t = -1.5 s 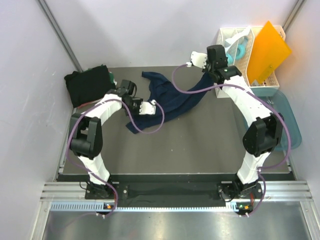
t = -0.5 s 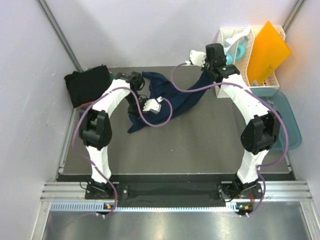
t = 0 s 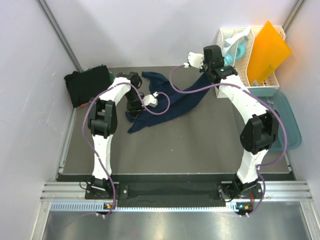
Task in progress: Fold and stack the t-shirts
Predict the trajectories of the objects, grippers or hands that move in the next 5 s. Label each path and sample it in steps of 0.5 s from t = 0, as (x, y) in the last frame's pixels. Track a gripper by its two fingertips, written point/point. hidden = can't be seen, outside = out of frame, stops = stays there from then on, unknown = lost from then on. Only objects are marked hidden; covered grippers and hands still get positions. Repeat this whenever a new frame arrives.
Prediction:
navy blue t-shirt: (168, 101) (168, 101) (168, 101) (168, 101) (168, 101) (168, 101) (168, 101) (168, 101) (166, 99) (161, 85) (159, 72)
robot's left gripper: (135, 113)/(135, 118) (132, 96)/(133, 104) (128, 116)/(125, 125) (135, 115)/(132, 123) (136, 115)/(132, 121) (133, 118)/(129, 123) (133, 121)/(130, 124) (132, 123)/(132, 123) (136, 93)/(136, 93) (113, 76)/(113, 76) (93, 37)/(93, 37)
robot's right gripper: (219, 62)/(219, 61) (218, 62)/(218, 62) (218, 62)/(218, 62) (218, 62)/(218, 62) (218, 62)/(218, 62) (218, 62)/(218, 62) (218, 63)/(218, 63) (217, 63)/(218, 62) (219, 63)/(220, 63) (238, 53)/(239, 52) (257, 35)/(258, 34)

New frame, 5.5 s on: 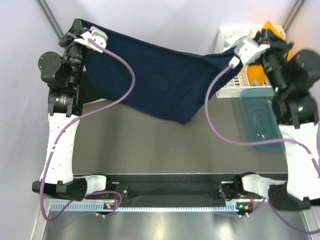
navy blue t-shirt: (161, 76) (166, 106) (168, 51) (169, 60) (163, 64) (170, 94) (167, 98) (166, 50) (166, 69) (167, 87) (168, 105)
robot's left gripper: (78, 19)/(78, 19) (116, 50)/(116, 50) (95, 2)/(95, 2) (102, 36)/(102, 36) (93, 41)/(93, 41) (91, 32)/(91, 32) (107, 42)/(107, 42) outside (108, 86)/(108, 86) (114, 104)/(114, 104) (109, 133)/(109, 133)
robot's right gripper: (265, 30)/(266, 29) (225, 53)/(226, 52) outside (242, 33)/(242, 32) (260, 54)/(261, 53) (276, 9)/(277, 8) (228, 29)/(229, 28) outside (224, 78)/(224, 77) (223, 119)/(223, 118) (233, 144)/(233, 143)

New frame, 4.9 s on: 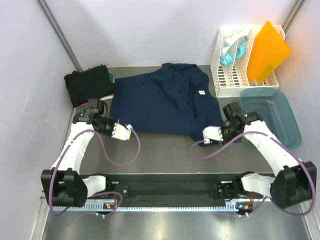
navy blue t-shirt: (167, 104) (169, 115) (168, 119) stops
robot's left gripper: (110, 129)/(110, 129) (106, 148)/(106, 148) (105, 143)/(98, 154) (110, 105)/(110, 105) (119, 100)/(119, 100) (119, 98)/(119, 98) (113, 101)/(113, 101) (111, 111)/(111, 111) (108, 121)/(108, 121) (107, 119)/(107, 119) (97, 100)/(100, 106)
robot's right gripper: (231, 140)/(231, 139) (236, 149)/(235, 148) (241, 155)/(234, 139) (223, 111)/(223, 111) (210, 99)/(210, 99) (206, 102)/(206, 102) (210, 108)/(210, 107) (218, 112)/(219, 112) (219, 113)/(219, 113) (219, 113)/(221, 110) (221, 106)/(227, 94)

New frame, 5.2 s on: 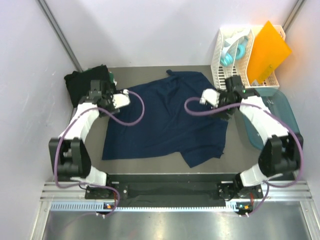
navy blue t-shirt: (169, 120) (169, 120) (169, 120) (169, 120) (169, 120) (169, 120) (170, 121) (171, 122) (175, 127) stops
robot's left gripper: (102, 101)/(106, 112) (115, 126)/(113, 138) (117, 134)/(114, 146) (118, 121)/(117, 131) (121, 124)/(120, 133) (120, 122)/(119, 131) (120, 118)/(120, 127) (120, 117)/(120, 125) (121, 116)/(121, 124) (124, 112)/(124, 118) (122, 84)/(122, 84)
robot's right gripper: (222, 118)/(226, 103) (216, 150)/(212, 136) (219, 158)/(214, 144) (216, 145)/(215, 138) (211, 141)/(211, 141) (213, 143)/(213, 143) (215, 144)/(215, 144) (220, 147)/(220, 147) (224, 156)/(224, 147) (218, 107)/(219, 104) (219, 99)/(219, 99)

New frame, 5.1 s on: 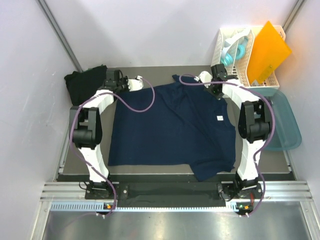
robot's left gripper: (123, 84)/(123, 84) (130, 93)/(130, 93) (126, 93)/(126, 93) (120, 95)/(120, 95) (119, 95)/(119, 95) (117, 93)/(118, 98) (122, 90)/(122, 90) (126, 114)/(126, 114) (123, 119)/(123, 119) stops
robot's right gripper: (218, 97)/(218, 96) (215, 99)/(216, 98) (216, 102)/(216, 102) (218, 102)/(218, 102) (220, 101)/(220, 101) (219, 101)/(223, 96) (204, 79)/(204, 78) (198, 91)/(198, 91) (200, 87)/(200, 87) (204, 85)/(204, 85) (202, 87)/(206, 83)

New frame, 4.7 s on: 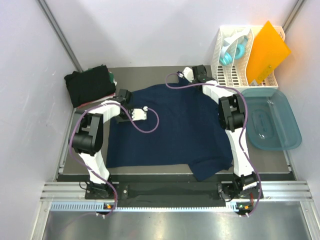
robot's left gripper: (121, 120)/(121, 120) (123, 100)/(124, 105) (126, 87)/(128, 95) (125, 95)/(126, 103) (125, 99)/(125, 99) (125, 99)/(125, 99) (127, 84)/(127, 84) (140, 109)/(140, 109) (143, 100)/(141, 112) (135, 103)/(135, 109) (139, 112)/(137, 119)
robot's right gripper: (204, 85)/(204, 85) (198, 87)/(204, 78) (189, 102)/(194, 91) (189, 101)/(195, 90) (187, 105)/(192, 95) (189, 109)/(189, 108) stops

